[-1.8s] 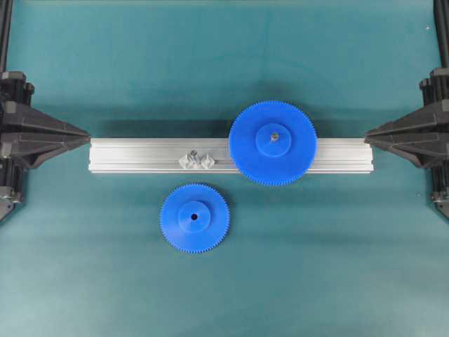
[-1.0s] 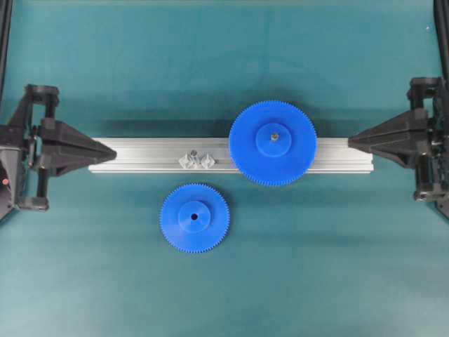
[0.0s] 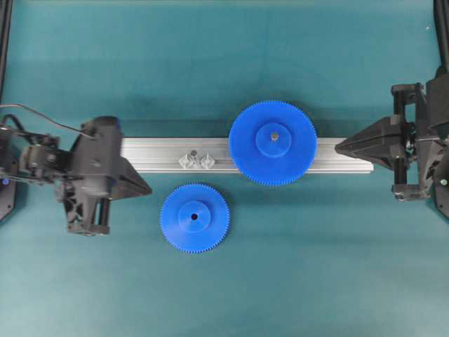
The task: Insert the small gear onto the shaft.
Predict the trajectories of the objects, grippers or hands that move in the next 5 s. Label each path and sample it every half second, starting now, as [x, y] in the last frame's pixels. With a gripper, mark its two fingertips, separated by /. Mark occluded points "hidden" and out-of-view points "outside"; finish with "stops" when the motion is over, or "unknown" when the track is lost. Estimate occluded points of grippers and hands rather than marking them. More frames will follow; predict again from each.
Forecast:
robot's left gripper: [148, 190]/[147, 193] [170, 201]/[170, 203] [191, 213]/[191, 215] [193, 215]/[193, 217] [197, 216]/[197, 218] [196, 216]/[196, 218] [196, 196]/[193, 237] [199, 194]/[196, 240] stops

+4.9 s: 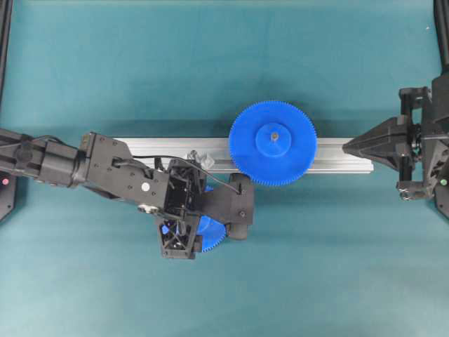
small blue gear: [194, 218] [194, 218] [194, 218] [194, 218] [194, 216] [193, 197] [194, 179] [195, 161] [195, 148] [192, 144] [193, 149]
robot's left gripper: [200, 197]/[196, 242] [200, 197]/[197, 242] [201, 202]/[198, 236] [199, 202]/[196, 236] [200, 196]/[197, 233] [195, 175]/[190, 215] [197, 137]/[191, 179] [199, 126]/[194, 167] [202, 121]/[199, 160] [196, 122]/[193, 160] [199, 126]/[197, 162]

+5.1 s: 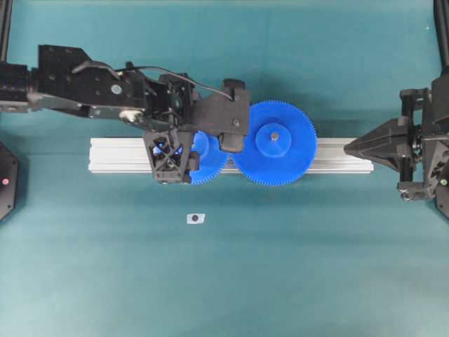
small blue gear: [193, 149] [193, 150] [194, 145] [195, 151] [195, 155] [194, 154] [194, 154] [193, 155] [194, 155] stops
robot's left gripper: [199, 127]/[197, 163] [197, 130]/[195, 166] [195, 122]/[194, 157] [196, 125]/[197, 160] [197, 139]/[198, 174] [189, 138]/[190, 173] [189, 130]/[189, 165] [186, 132]/[185, 167] [185, 132]/[184, 166] [185, 133]/[185, 168] [179, 126]/[180, 164]

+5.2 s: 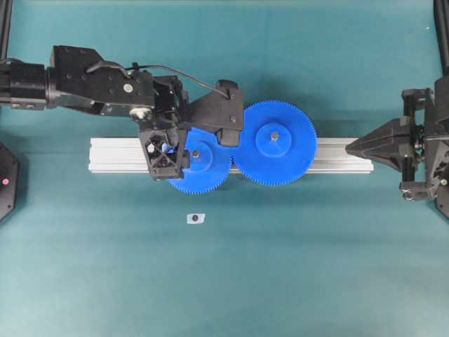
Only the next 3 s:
robot's left gripper: [179, 127]/[180, 166] [178, 125]/[177, 166] [179, 122]/[178, 164] [185, 126]/[183, 169] [190, 126]/[188, 168] stops

